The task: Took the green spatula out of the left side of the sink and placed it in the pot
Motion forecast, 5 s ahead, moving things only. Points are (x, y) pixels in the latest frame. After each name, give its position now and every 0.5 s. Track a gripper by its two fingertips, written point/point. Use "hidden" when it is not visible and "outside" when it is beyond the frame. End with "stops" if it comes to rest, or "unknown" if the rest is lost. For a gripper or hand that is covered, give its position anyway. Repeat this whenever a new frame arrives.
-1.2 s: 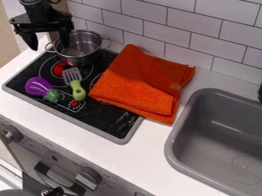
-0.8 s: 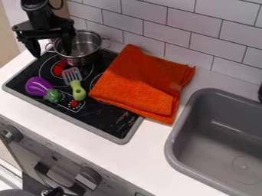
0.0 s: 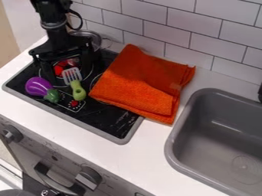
green-handled spatula: (75, 83) (75, 83) (75, 83) (75, 83) (76, 83) (70, 78) (63, 61) (64, 43) (72, 35) (79, 43) (79, 50)
black robot gripper: (54, 84)/(86, 75) (54, 87)/(85, 76) (59, 89)/(85, 79) (65, 91)/(85, 83) (70, 93)/(86, 87) (64, 86)/(77, 80) (58, 69)/(70, 63) (61, 52)/(73, 46) (69, 46)/(79, 40) (75, 50)/(91, 39) (68, 53)/(92, 38)

